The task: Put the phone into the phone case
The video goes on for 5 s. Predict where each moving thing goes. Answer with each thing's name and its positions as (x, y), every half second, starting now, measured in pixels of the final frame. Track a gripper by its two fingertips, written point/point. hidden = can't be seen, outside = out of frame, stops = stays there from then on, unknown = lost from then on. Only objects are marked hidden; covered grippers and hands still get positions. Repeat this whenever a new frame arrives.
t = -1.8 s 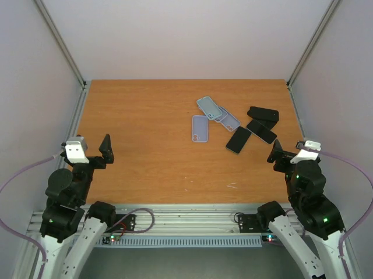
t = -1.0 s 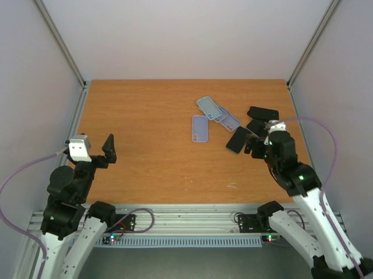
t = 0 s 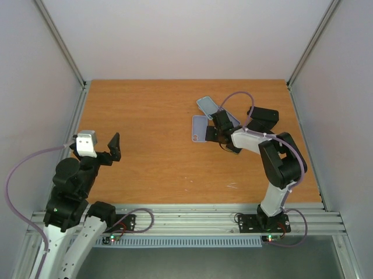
lavender phone case: (200, 128) (200, 128) (196, 133) (190, 140) (184, 150) (181, 155) (179, 158) (177, 157) (175, 152) (174, 142) (180, 135)
robot's left gripper: (93, 131)/(119, 134) (94, 131)/(120, 134) (96, 131)/(122, 134) (110, 124)/(134, 129) (139, 127)/(156, 131) (157, 141)/(166, 141) (165, 149)/(170, 149) (171, 150)/(171, 150) (164, 148)/(165, 148) (162, 141)/(162, 141) (168, 137)/(168, 137)
robot's right gripper: (206, 136)/(216, 133) (203, 135)/(207, 134) (203, 137)/(203, 137) (201, 138)/(201, 138) (194, 149)/(194, 149) (191, 155)/(191, 155) (189, 155)/(189, 155) (189, 154)/(189, 152) (187, 150)/(194, 138) (189, 153)/(202, 146) (184, 143)/(196, 140)

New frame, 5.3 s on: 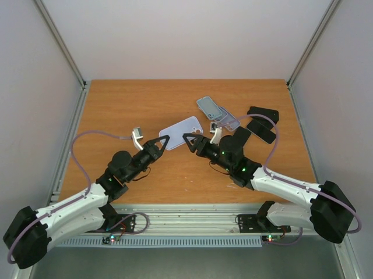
lavender phone case: (181, 133) (178, 132) (178, 134) (183, 138) (184, 145) (183, 154) (182, 157) stops
robot's left gripper: (169, 137)/(169, 137) (167, 138)/(167, 138) (159, 144)/(163, 141) (135, 143)/(153, 142) (119, 132)/(144, 138) (118, 134)/(142, 141) stops
robot's right gripper: (182, 139)/(190, 137) (183, 138)/(184, 137) (183, 139)/(184, 138) (188, 140)/(189, 139) (189, 145)/(189, 144) (187, 154)/(188, 153) (185, 155)/(188, 153) (194, 147)/(202, 140) (219, 129)/(234, 123) (225, 121)/(240, 118) (226, 124)/(241, 121)

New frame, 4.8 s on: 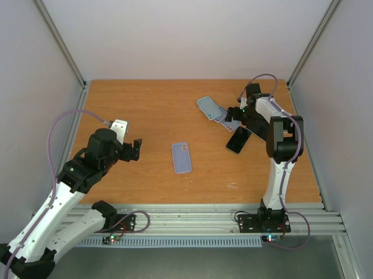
black phone: (238, 139) (238, 142) (232, 154) (225, 161) (218, 166) (217, 166) (219, 165) (227, 160) stops
robot's right gripper: (225, 123)/(241, 120) (227, 128)/(242, 125) (227, 143)/(243, 142) (220, 159)/(236, 158) (210, 166)/(226, 155) (208, 180)/(213, 159) (208, 175)/(210, 155) (216, 159)/(225, 142) (218, 159)/(232, 147) (219, 165)/(235, 156) (219, 167)/(232, 159)

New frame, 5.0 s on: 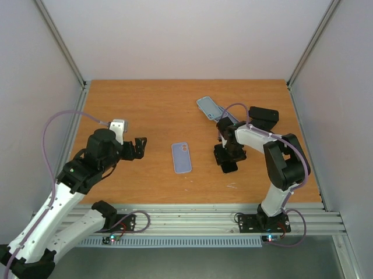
black phone: (227, 158) (219, 161) (204, 161) (191, 156) (189, 155) (187, 155) (180, 150) (178, 147) (181, 145) (181, 145) (185, 146)
robot's left gripper: (124, 137)/(147, 140) (135, 149)/(155, 148) (153, 154)/(168, 152) (171, 155)/(183, 154) (181, 154)/(186, 154) (184, 155)/(185, 155) (174, 149)/(175, 149) (173, 146)/(174, 146) (175, 144)/(175, 144) (175, 145)/(175, 146) (163, 148)/(170, 148)
robot's right gripper: (219, 167)/(232, 159) (213, 171)/(225, 163) (199, 172)/(210, 163) (187, 169)/(199, 159) (183, 169)/(194, 158) (182, 168)/(193, 158) (181, 165)/(193, 149) (187, 157)/(193, 146) (187, 151)/(187, 148) stops

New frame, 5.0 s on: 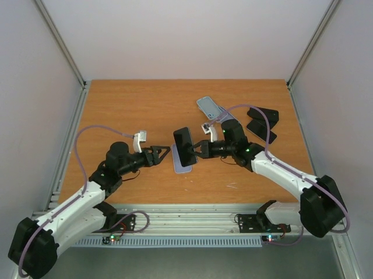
lavender phone case: (181, 158) (181, 157) (181, 157) (181, 157) (181, 156) (179, 161) (178, 169) (185, 172) stops
black phone: (185, 146) (184, 149) (183, 151) (182, 153) (180, 154) (179, 159) (178, 168) (185, 171) stops
robot's left gripper: (162, 149)/(170, 149) (162, 156)/(174, 153) (167, 158)/(179, 154) (172, 158)/(183, 153) (174, 157)/(183, 152) (173, 169)/(184, 165) (174, 174)/(185, 171) (168, 172)/(180, 170) (168, 176)/(180, 174) (171, 178)/(180, 177) (175, 179)/(181, 178)
robot's right gripper: (189, 151)/(189, 150) (187, 153)/(188, 153) (186, 156)/(186, 155) (184, 156)/(185, 156) (180, 156)/(181, 156) (180, 167)/(181, 167) (180, 173)/(182, 172) (182, 177)/(190, 174) (188, 178)/(196, 173) (193, 182)/(196, 181) (192, 183)/(192, 183)

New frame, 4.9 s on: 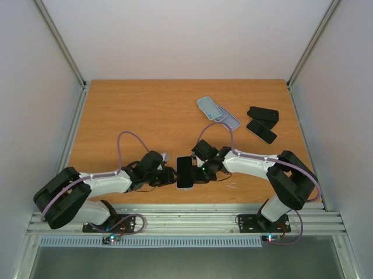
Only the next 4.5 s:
robot's left gripper: (175, 179)/(181, 178) (175, 180)/(181, 179) (170, 175)/(178, 173) (172, 164)/(181, 163) (174, 163)/(182, 163) (176, 164)/(182, 164) (177, 165)/(182, 165) (176, 165)/(183, 166) (173, 168)/(181, 169) (170, 171)/(183, 174)
robot's right gripper: (192, 183)/(192, 183) (190, 184)/(190, 184) (190, 182)/(192, 180) (192, 158)/(194, 156) (188, 156)/(189, 155) (189, 157)/(189, 157) (189, 158)/(189, 158) (190, 160)/(190, 160) (190, 165)/(192, 164) (199, 162)/(206, 156)

